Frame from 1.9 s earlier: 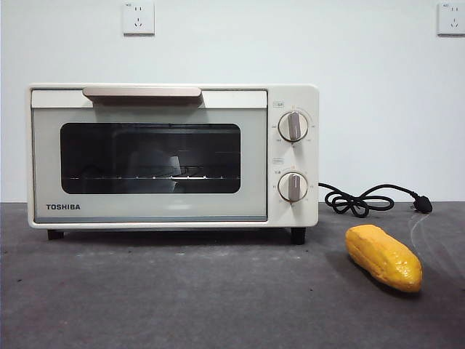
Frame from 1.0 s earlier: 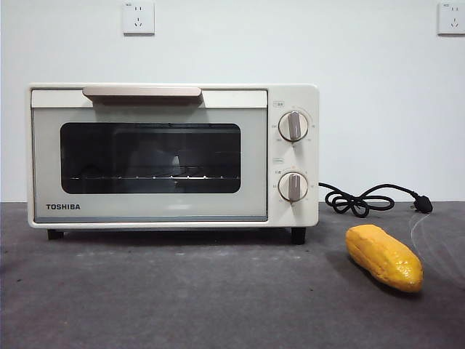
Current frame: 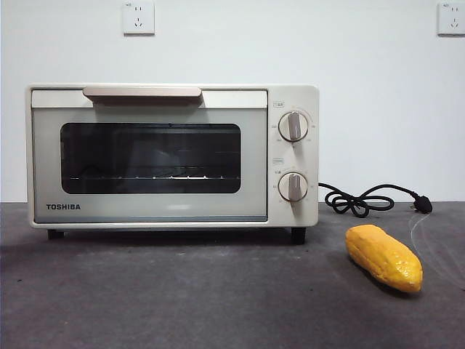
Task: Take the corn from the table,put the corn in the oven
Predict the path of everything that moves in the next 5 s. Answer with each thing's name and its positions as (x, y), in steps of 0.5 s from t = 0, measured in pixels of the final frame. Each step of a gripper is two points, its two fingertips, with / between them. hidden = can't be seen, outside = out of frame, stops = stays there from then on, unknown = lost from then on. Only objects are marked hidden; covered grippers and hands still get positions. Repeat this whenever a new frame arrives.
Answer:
yellow corn cob: (384, 258) (384, 258) (384, 258) (385, 258) (392, 257) (408, 228) (427, 143) (447, 88) (458, 60) stops
oven door with glass window: (150, 155) (150, 155) (150, 155) (150, 155) (150, 155) (150, 155) (150, 155) (150, 155) (150, 155) (147, 155) (141, 166)
left gripper: outside outside outside outside outside outside outside outside (155, 79)/(159, 76) (150, 93)/(155, 90) (130, 124)/(137, 121)
right gripper: outside (376, 41)/(429, 88) (351, 156)/(416, 175) (352, 234)/(417, 238) (371, 258)/(418, 253) (391, 231)/(426, 222) (412, 147)/(442, 140) (441, 94)/(457, 90) (456, 67)/(464, 64) stops

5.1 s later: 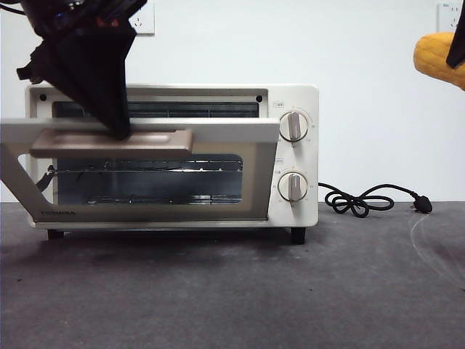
yellow corn cob: (454, 63) hidden (169, 9) (108, 56) (118, 114) (156, 151) (161, 159) (165, 167) stops
oven door with glass window: (139, 172) (135, 237) stops
left gripper: (121, 140)/(129, 137) (108, 57)/(116, 54) outside outside outside outside outside outside outside outside (58, 29)/(65, 25)
right gripper: (451, 67)/(464, 64) outside outside (94, 60)/(128, 51) (104, 118)/(129, 112) (140, 152)/(168, 153) (140, 158)/(172, 161) (117, 149)/(161, 159) (117, 91)/(157, 97) (152, 25)/(187, 20) outside

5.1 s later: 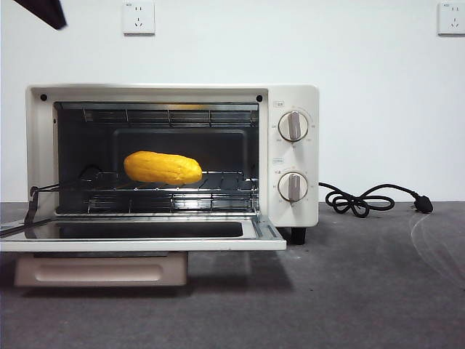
yellow corn cob: (163, 168) (162, 168) (162, 168) (162, 168) (162, 168) (164, 164) (170, 158) (175, 161) stops
oven door with glass window: (135, 236) (135, 236) (135, 236) (135, 236) (135, 236) (136, 220) (142, 177) (149, 154) stops
left gripper: (58, 29)/(65, 25) (28, 64)/(34, 59) outside outside outside outside outside outside outside outside outside

